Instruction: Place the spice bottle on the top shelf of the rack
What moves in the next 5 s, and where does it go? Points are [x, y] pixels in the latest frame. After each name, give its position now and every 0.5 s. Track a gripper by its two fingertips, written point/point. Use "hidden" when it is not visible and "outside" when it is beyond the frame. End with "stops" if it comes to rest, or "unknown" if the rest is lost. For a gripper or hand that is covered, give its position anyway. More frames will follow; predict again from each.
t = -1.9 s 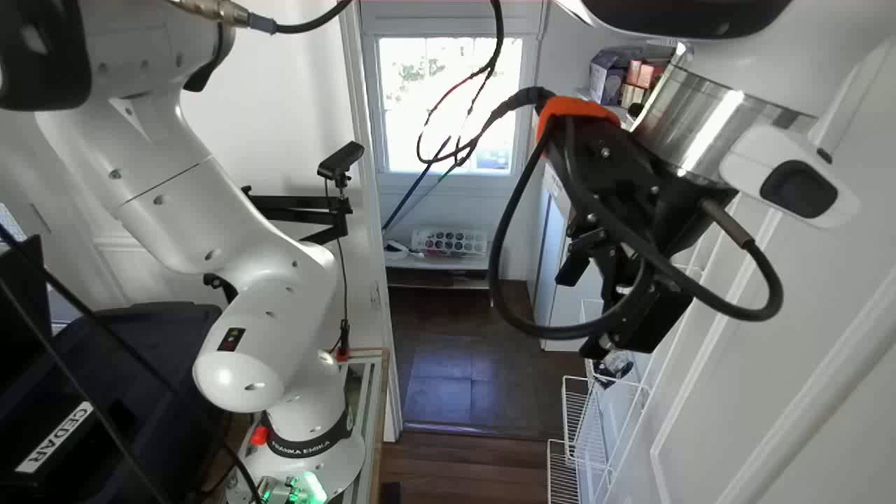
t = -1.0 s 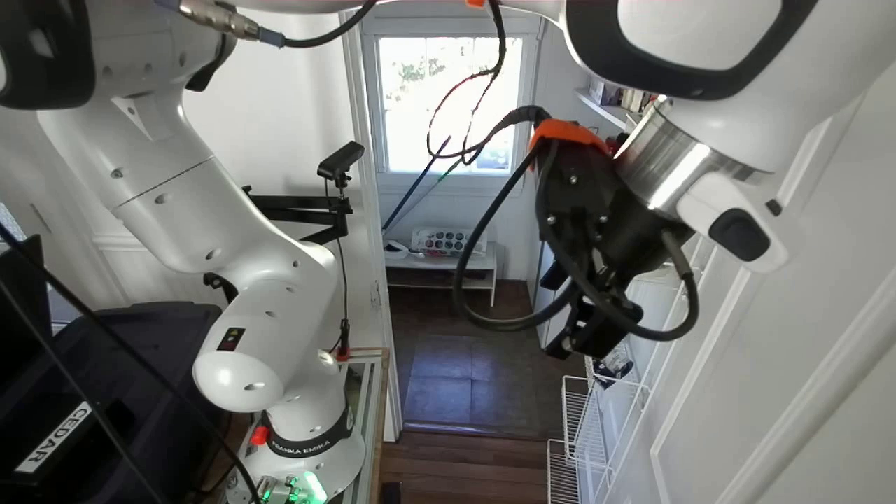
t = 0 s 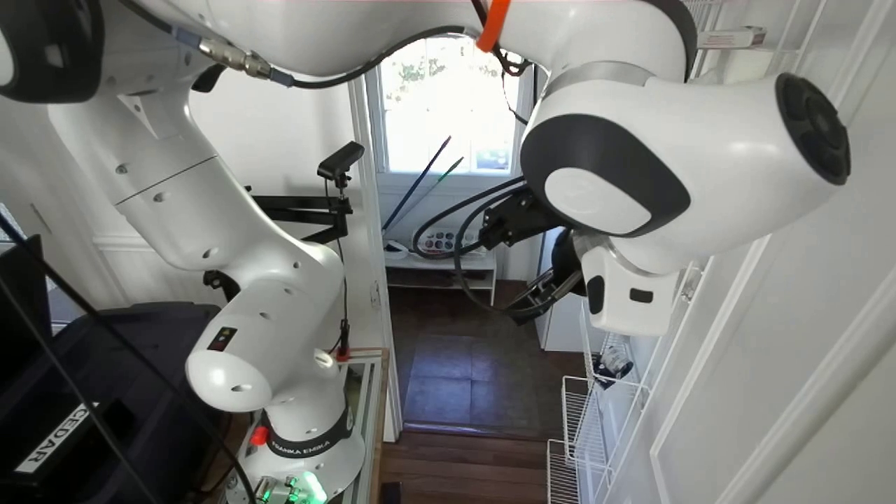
gripper: [513, 314]/[554, 280] [517, 310]/[560, 281] [516, 305]/[560, 279] [530, 272]/[580, 258] [539, 250]/[590, 249] [542, 250]/[593, 251] [554, 239]/[603, 245] [583, 224]/[634, 228] [586, 226]/[637, 232] [597, 228]/[647, 237] [611, 221]/[662, 230]

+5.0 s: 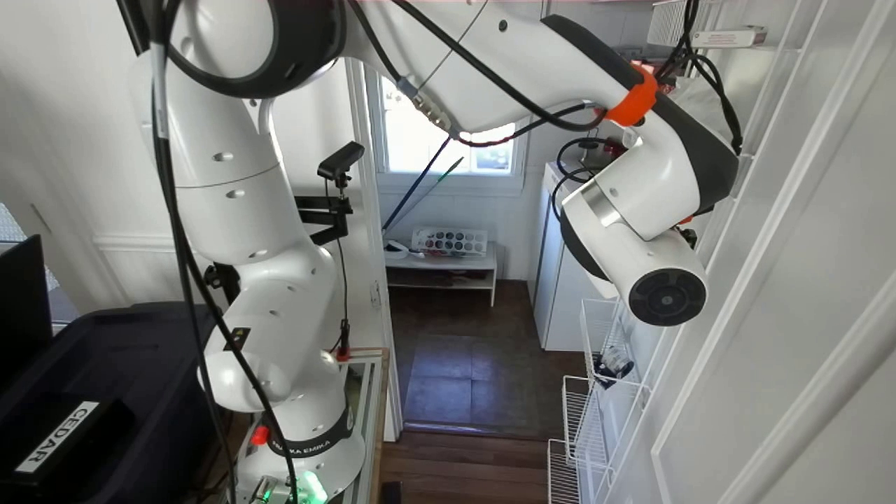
spice bottle: hidden hidden hidden hidden hidden hidden hidden hidden [636, 244] [644, 240] [654, 238]
gripper: [611, 221]/[662, 230] [614, 224]/[665, 230] [616, 224]/[667, 229] [630, 223]/[669, 227] [634, 225]/[670, 228] [639, 225]/[666, 228] [638, 222]/[666, 224] [641, 213]/[669, 216] [647, 207]/[677, 210] [647, 215]/[676, 218] [642, 223]/[672, 225]

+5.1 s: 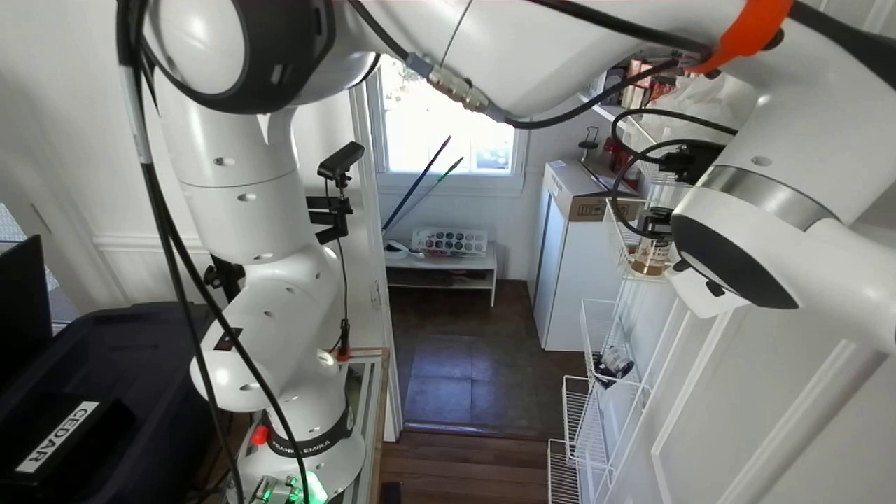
spice bottle: [655, 238] [664, 220] [672, 197] [680, 172] [686, 139] [678, 116] [675, 114] [669, 119] hidden hidden hidden
gripper: [643, 221]/[673, 223] [654, 191]/[686, 193] [653, 194]/[685, 196] [663, 157]/[697, 157] [674, 112]/[711, 112] [669, 86]/[706, 87] [679, 81]/[715, 85] [675, 84]/[710, 89] [666, 86]/[702, 85] [676, 103]/[713, 99] [681, 120]/[717, 115]

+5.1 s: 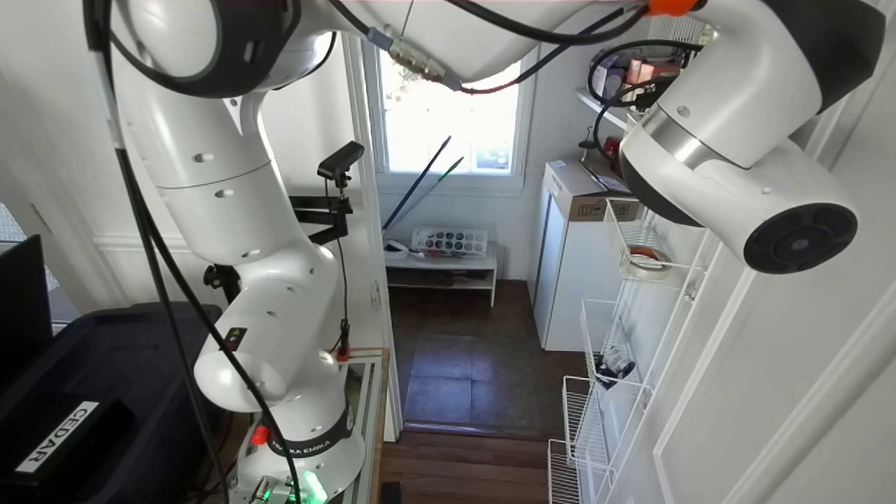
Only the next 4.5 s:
gripper: [681, 125]/[718, 120] [667, 132]/[721, 125] [657, 126]/[722, 121] [665, 116]/[735, 108] [672, 112]/[750, 95] [666, 91]/[751, 47] [625, 78]/[697, 9] [619, 84]/[686, 11] [591, 84]/outside [603, 74]/outside

